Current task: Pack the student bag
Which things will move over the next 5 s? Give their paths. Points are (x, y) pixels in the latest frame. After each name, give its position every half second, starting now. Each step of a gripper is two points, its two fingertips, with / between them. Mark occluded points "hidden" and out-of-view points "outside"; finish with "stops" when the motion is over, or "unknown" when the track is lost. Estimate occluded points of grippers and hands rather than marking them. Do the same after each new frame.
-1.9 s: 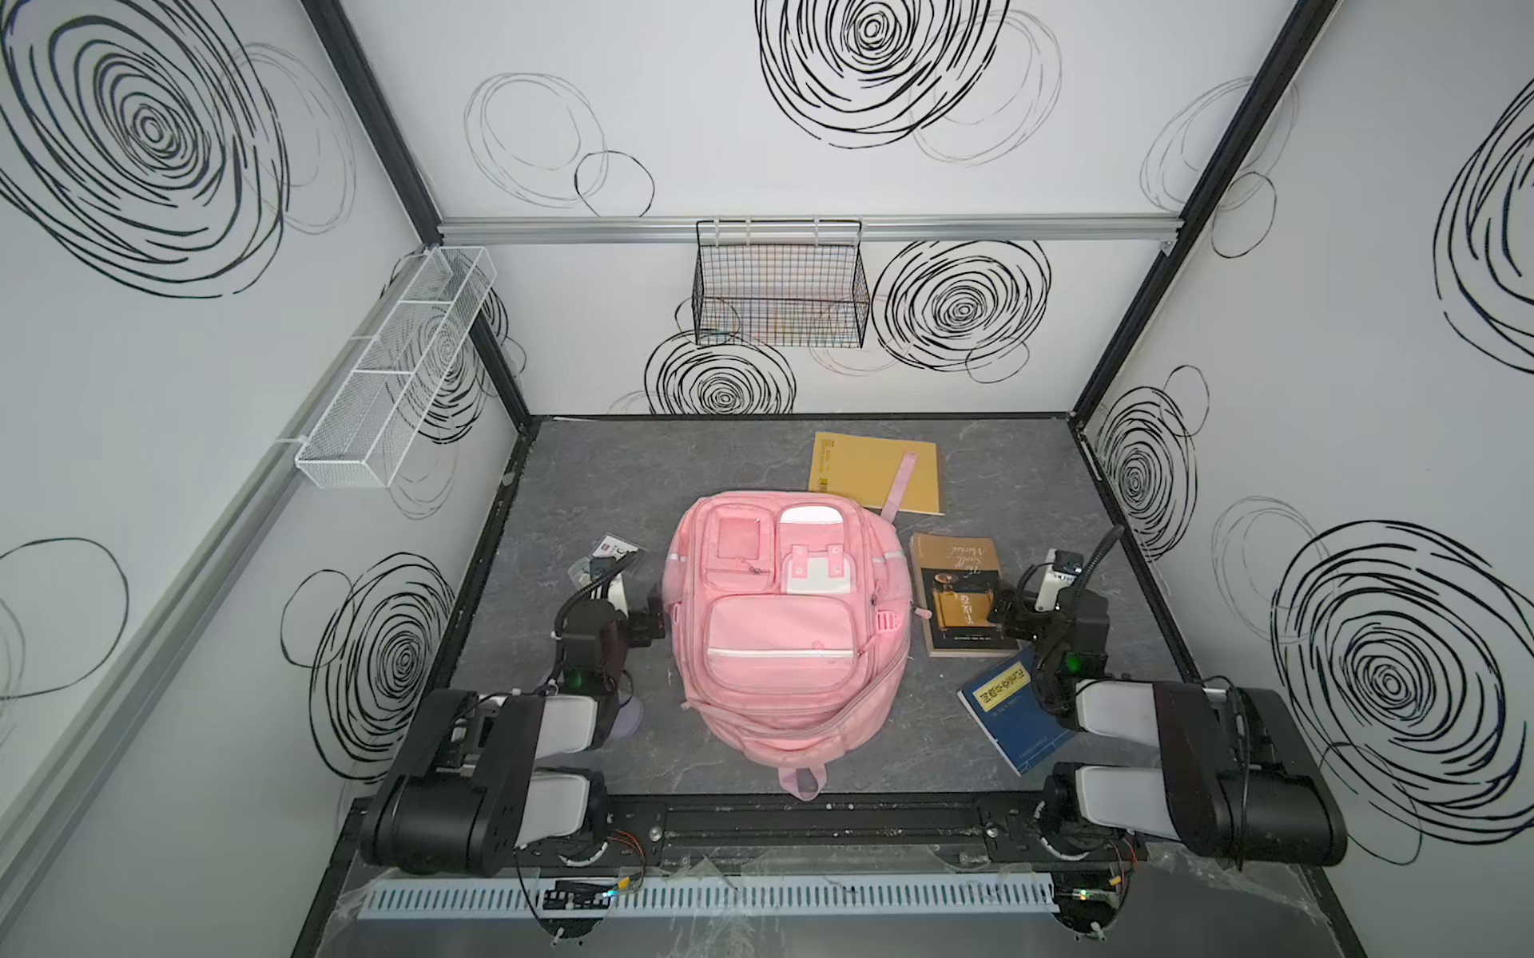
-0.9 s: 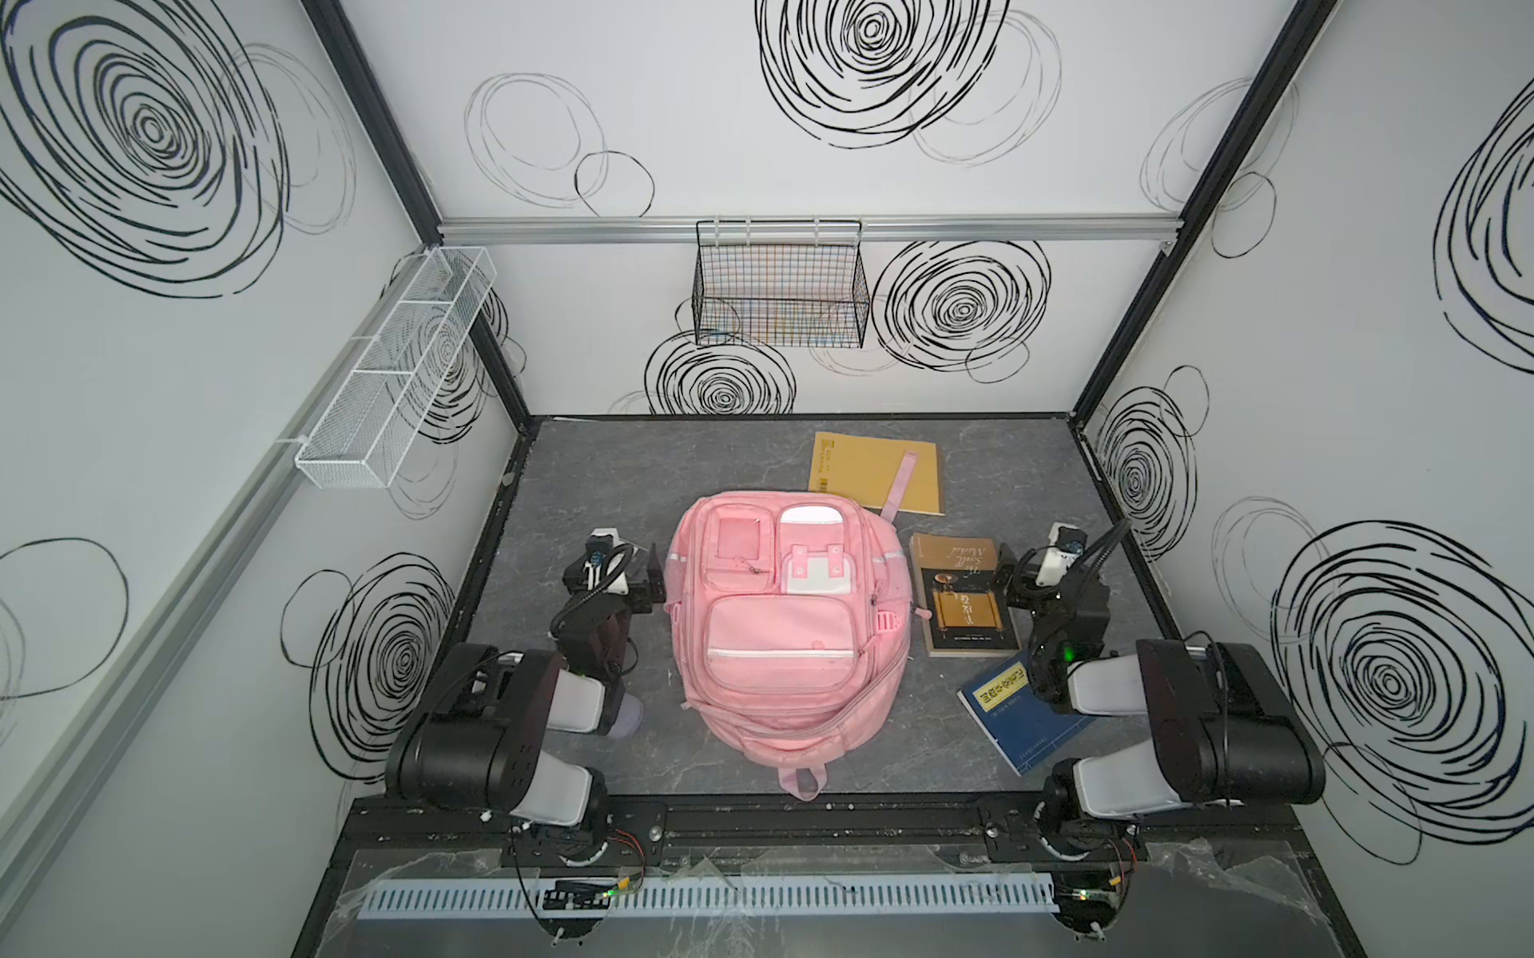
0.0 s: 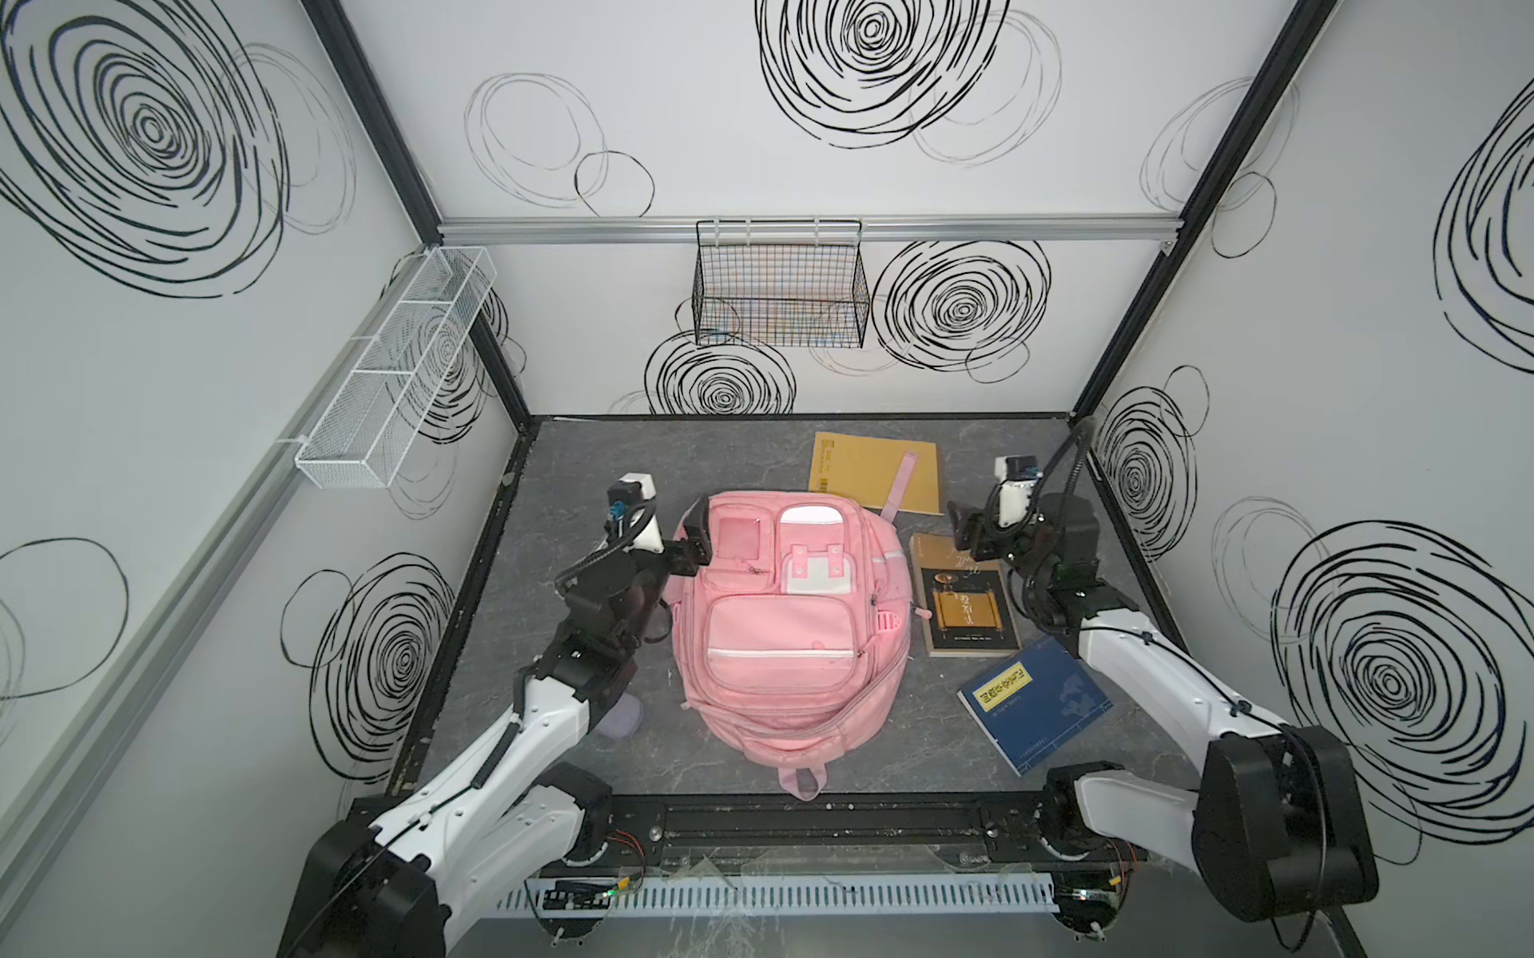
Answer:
pink backpack: (789, 630) (789, 630) (789, 630) (771, 618) (760, 611) (760, 610) (760, 609) (760, 608) (769, 608) stops
robot's left gripper: (656, 494)/(707, 498) (774, 491)/(806, 506) (799, 541)/(823, 545) (752, 524)/(775, 522) (752, 522)/(776, 521) (752, 522)/(775, 521) (751, 523)/(774, 521) (749, 521)/(774, 519) (768, 479)/(813, 492) (786, 532)/(817, 530) (772, 526)/(801, 518)
robot's right gripper: (946, 504)/(987, 498) (902, 565)/(925, 536) (912, 602)/(926, 577) (908, 614)/(919, 588) (879, 581)/(889, 552) (874, 582)/(880, 555) (873, 577)/(876, 557) (876, 569)/(876, 569) (881, 553)/(882, 553) (892, 555)/(892, 555) (902, 574)/(903, 573)

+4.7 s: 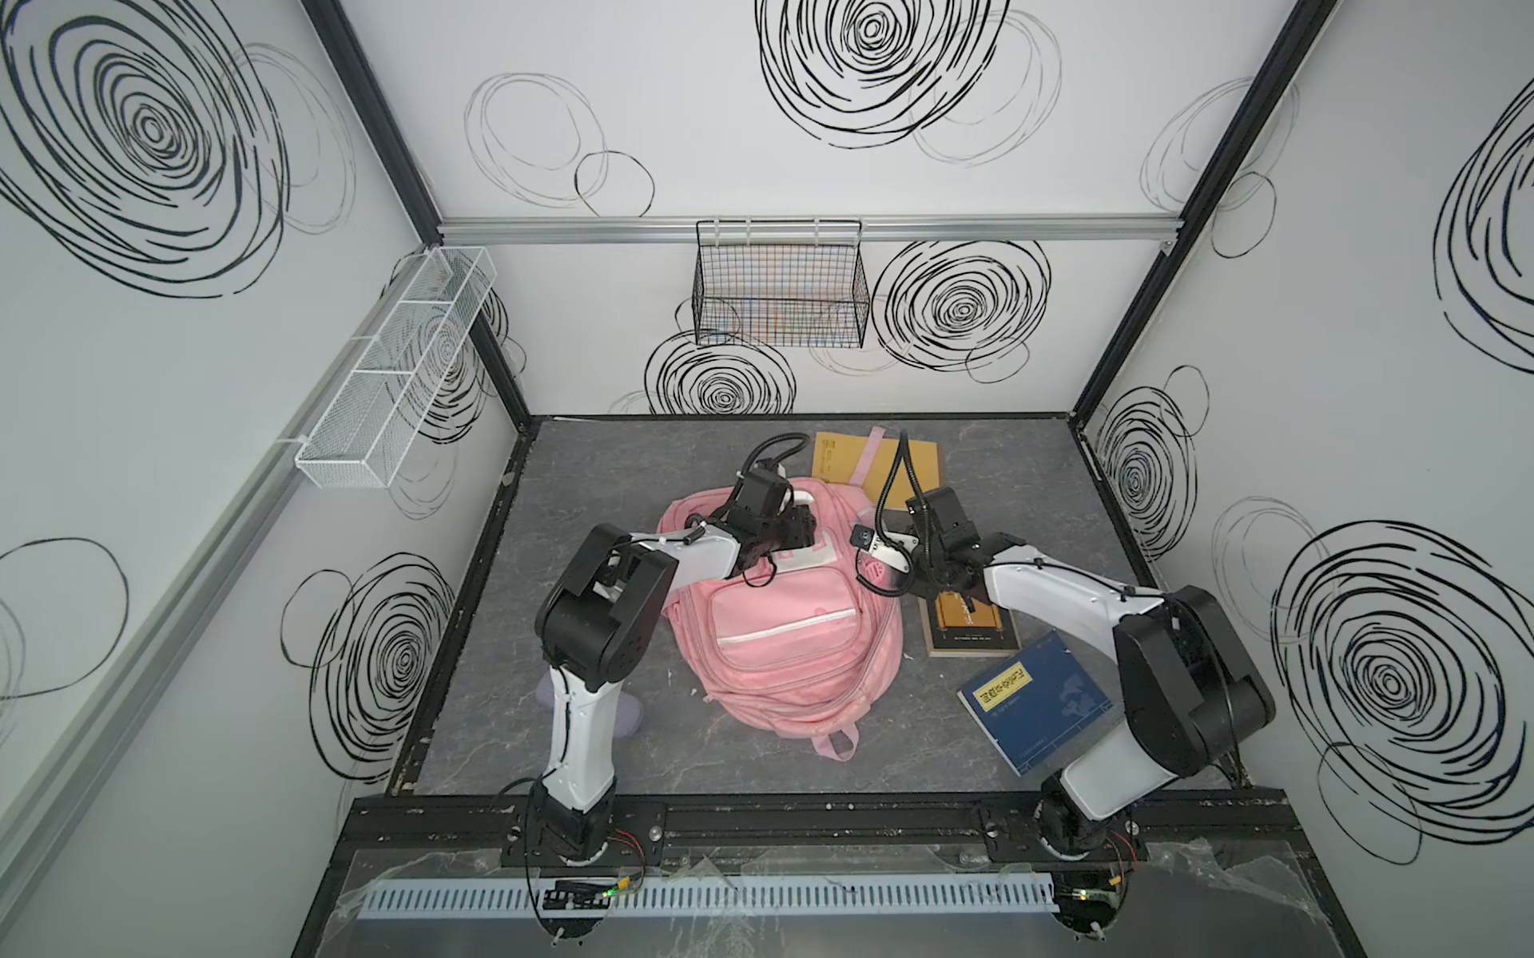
robot's left gripper: (781, 530)/(812, 526) (772, 525)/(801, 518) (755, 530)/(789, 526) (764, 508)/(804, 527) (897, 590)/(909, 646) (912, 604)/(909, 657) (898, 598)/(895, 623) (920, 598)/(920, 598) (915, 588)/(912, 629) (909, 597)/(900, 633) (903, 601)/(894, 629)
robot's right gripper: (896, 558)/(896, 558) (900, 595)/(900, 595) (890, 613)/(890, 613) (893, 618)/(912, 614) (984, 552)/(1004, 557) (984, 559)/(1002, 562) (978, 559)/(994, 560) (970, 562)/(984, 564) (969, 569)/(984, 571) stops

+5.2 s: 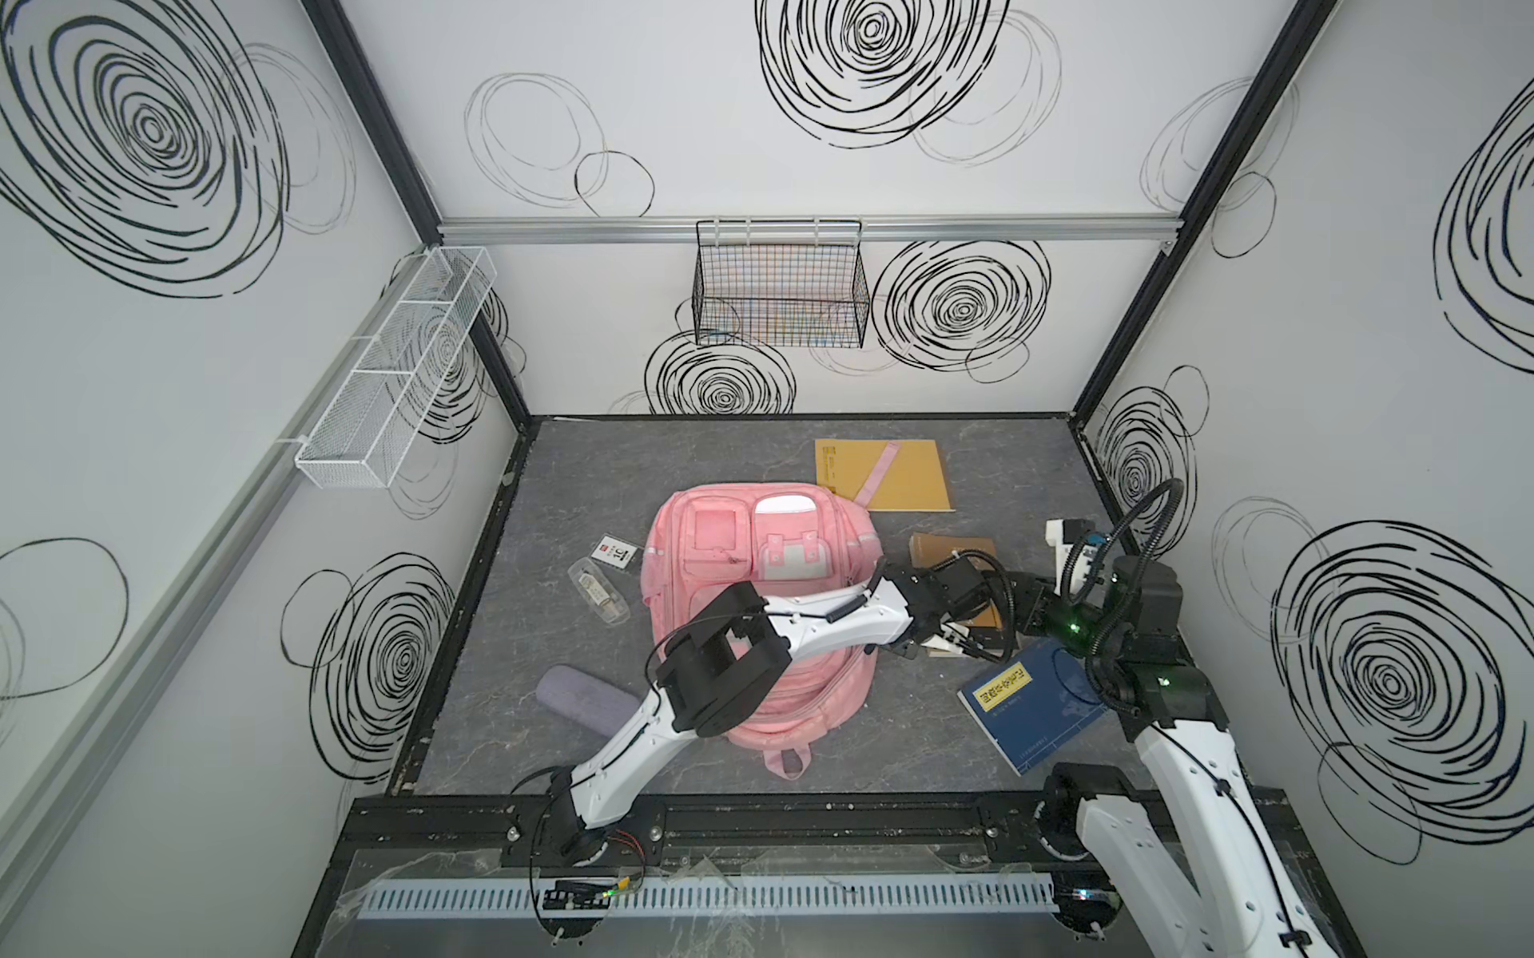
robot's left gripper: (902, 603)/(894, 627) (900, 609)/(895, 622) (899, 615)/(898, 617) (913, 588)/(913, 591) (879, 644)/(901, 654) (868, 623)/(894, 632) (848, 590)/(874, 605) (851, 627)/(882, 631) (850, 625)/(886, 620) (855, 624)/(891, 618) (865, 617)/(896, 610)
robot's right gripper: (979, 574)/(994, 576) (979, 574)/(995, 576) (980, 573)/(995, 575) (976, 572)/(991, 574) (909, 598)/(925, 602) (872, 580)/(889, 589) (868, 573)/(870, 575) (862, 550)/(863, 552) stops

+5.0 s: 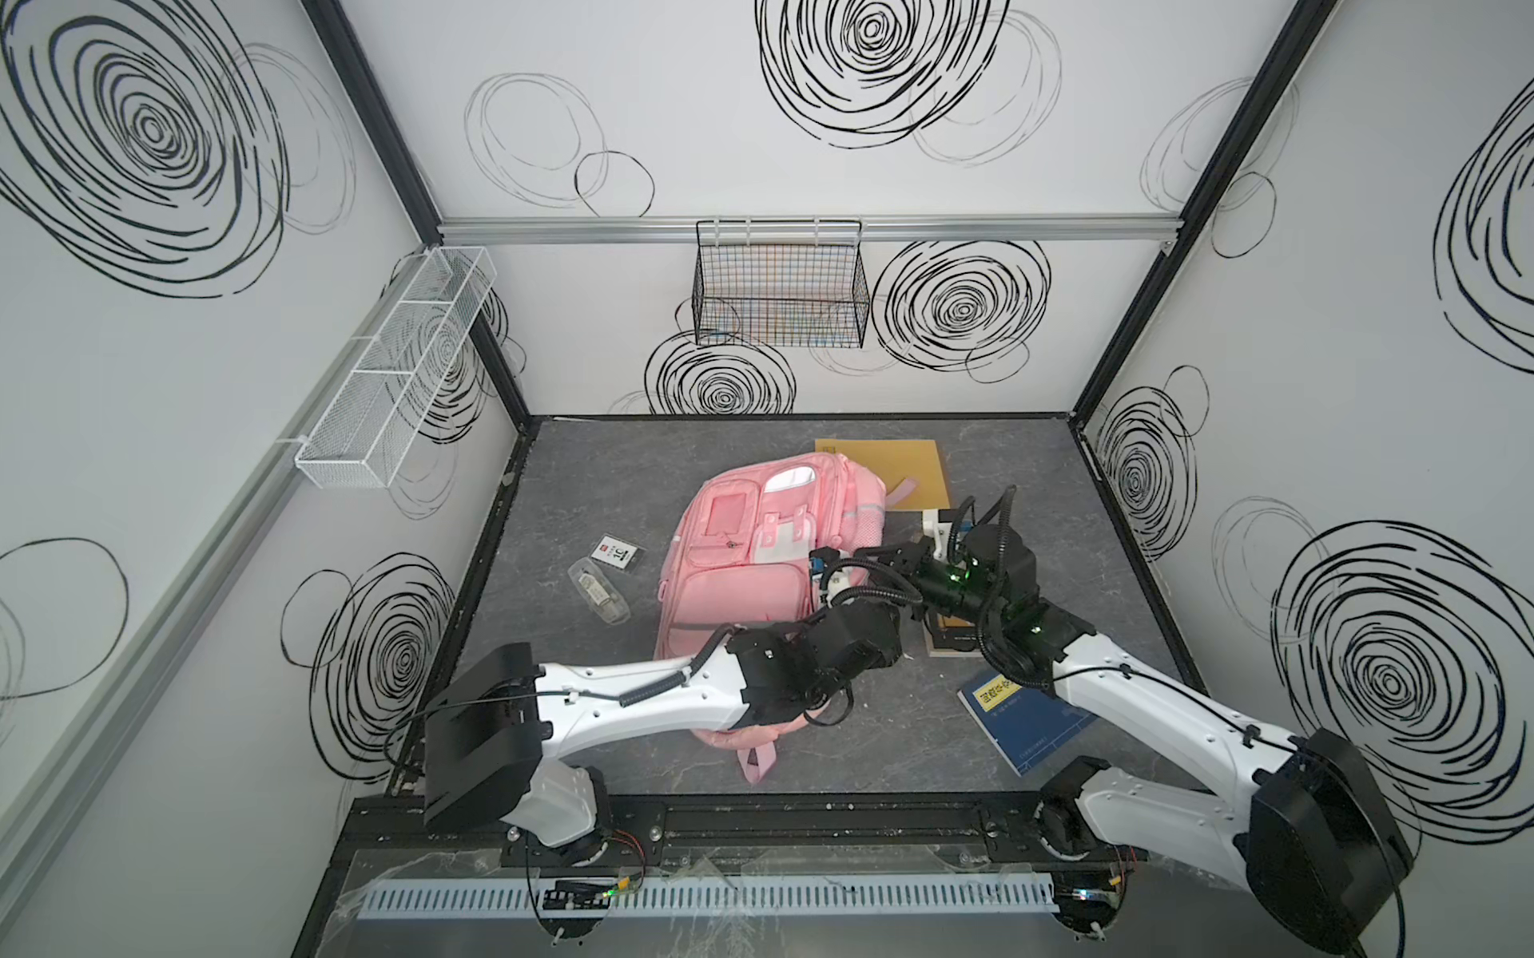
robot's left gripper: (865, 617)/(896, 610) (855, 611)/(887, 602) (852, 604)/(864, 601) (848, 597)/(851, 596) (850, 617)/(852, 616) (842, 655)/(845, 655) (817, 696)/(819, 696) (825, 707)/(827, 707) (825, 689)/(827, 690) (833, 701)/(835, 702) (795, 702)/(797, 703)
robot's right gripper: (854, 555)/(855, 558) (856, 555)/(856, 558) (857, 554)/(858, 557) (857, 553)/(858, 556) (862, 555)/(863, 558) (879, 561)/(880, 563) (880, 571)/(882, 573) (867, 571)/(896, 566) (860, 619)/(892, 631) (839, 647)/(861, 671) (846, 619)/(847, 620)

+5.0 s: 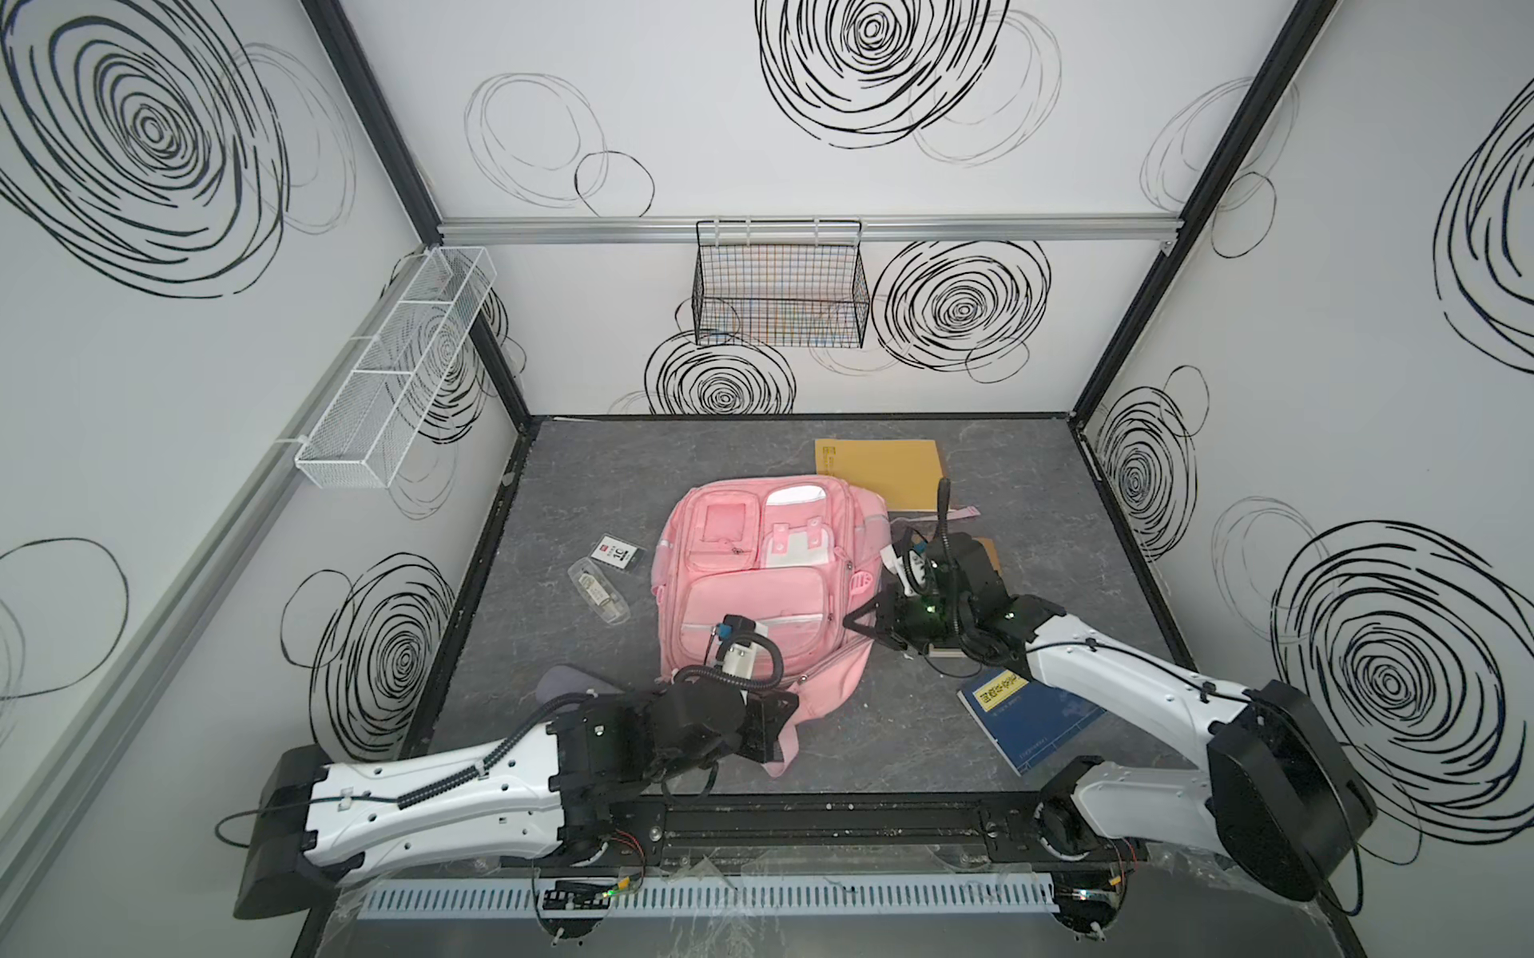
pink backpack: (769, 608) (767, 602) (762, 596) (750, 592) (738, 589) (762, 580) (779, 575) stops
robot's left gripper: (795, 702)/(797, 703) (756, 710)/(758, 710) (773, 701)/(775, 701) (781, 699)/(783, 699) (778, 699)/(780, 699) (750, 691)/(752, 691) (703, 675)/(705, 674) (681, 665)/(697, 654) (683, 617)/(705, 609) (866, 601)/(892, 613) (939, 636)/(963, 651)
robot's right gripper: (846, 619)/(848, 620) (851, 591)/(864, 596) (846, 624)/(883, 638) (822, 640)/(855, 664) (829, 640)/(836, 645) (868, 612)/(871, 615) (879, 612)/(882, 614) (877, 609)/(896, 619) (953, 571)/(983, 594) (1045, 603)/(1086, 657) (1039, 652)/(1072, 712)

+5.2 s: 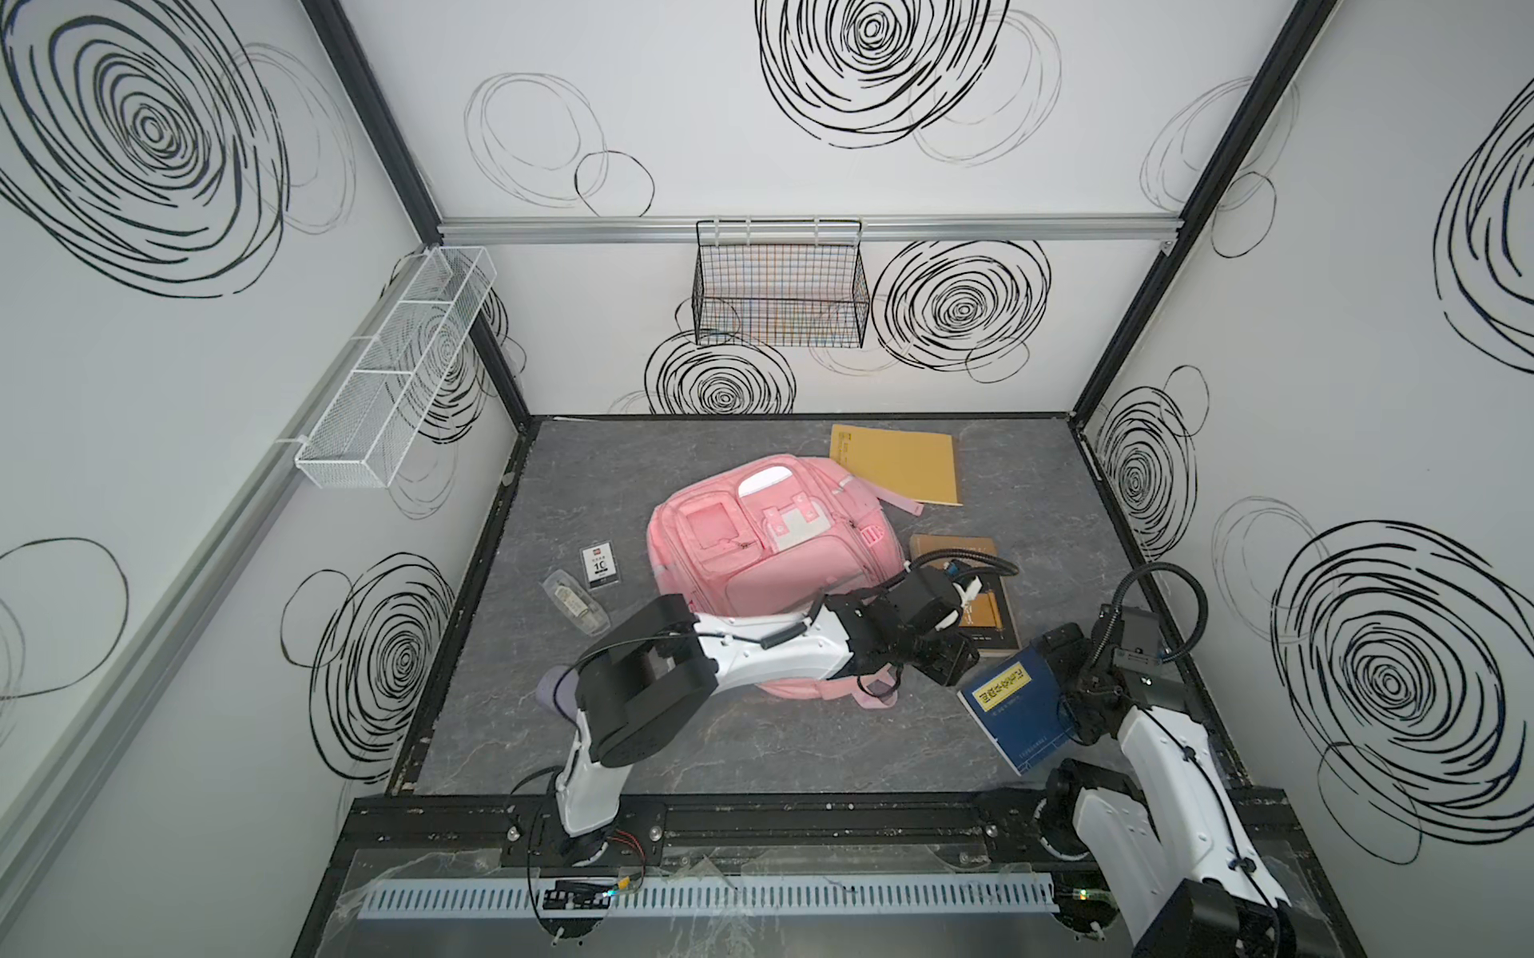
blue book with yellow label: (1035, 702) (1035, 702) (1035, 702) (1033, 702) (1014, 687) (989, 664) (983, 639) (952, 592) (915, 546) (912, 561) (959, 544)
brown and black book: (964, 594) (964, 594) (964, 594) (964, 594) (964, 594) (947, 571) stops
robot's left gripper: (957, 647)/(981, 662) (978, 677)/(1001, 690) (977, 674)/(998, 685) (980, 669)/(1001, 680) (984, 668)/(1005, 679) (969, 649)/(981, 653) (976, 643)/(980, 645) (920, 536)/(924, 536) (902, 541)/(905, 542) (876, 553)/(886, 559) (811, 584)/(846, 618)
robot's right gripper: (1037, 643)/(1067, 702) (1015, 636)/(1044, 686) (1024, 647)/(1053, 707) (1057, 660)/(1083, 724) (1038, 640)/(1062, 697) (999, 635)/(1015, 673) (993, 623)/(1011, 663) (953, 561)/(959, 569) (938, 546)/(937, 540) (905, 550)/(904, 549) (982, 536)/(984, 538)

